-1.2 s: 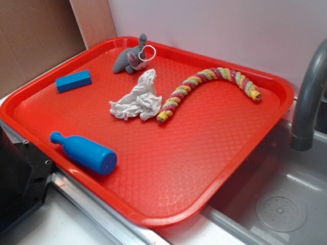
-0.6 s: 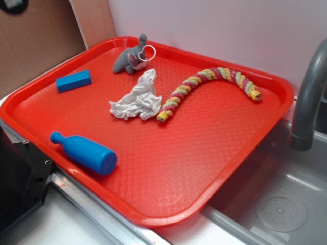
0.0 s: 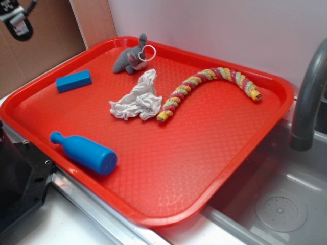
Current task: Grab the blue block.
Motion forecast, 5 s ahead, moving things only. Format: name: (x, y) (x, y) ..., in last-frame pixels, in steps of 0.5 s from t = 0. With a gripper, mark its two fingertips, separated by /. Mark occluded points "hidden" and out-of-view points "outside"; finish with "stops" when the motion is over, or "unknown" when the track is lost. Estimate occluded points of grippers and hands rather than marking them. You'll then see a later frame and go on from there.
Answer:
blue block: (74, 81) (74, 81) (74, 81) (74, 79) (75, 77) (75, 77) (75, 77) (75, 77) (75, 77) (77, 75) (85, 72)
robot's right gripper: (22, 26)/(31, 36) (47, 37)/(54, 52) (62, 67)/(70, 82) (62, 86)/(69, 105) (30, 76)/(38, 96) (78, 46)/(83, 61) (106, 32)/(125, 43) (63, 36)/(98, 38) (54, 62)/(90, 54) (69, 81)/(103, 74) (85, 79)/(106, 75)

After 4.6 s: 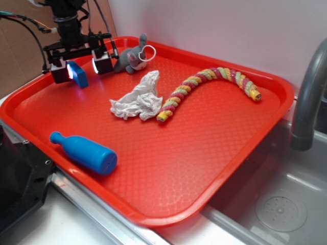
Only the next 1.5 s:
blue block: (78, 75) (87, 72) (74, 65) (88, 10)
robot's right gripper: (73, 81)/(105, 74) (87, 79)/(104, 76) (78, 71)/(95, 68) (91, 6)/(106, 5)

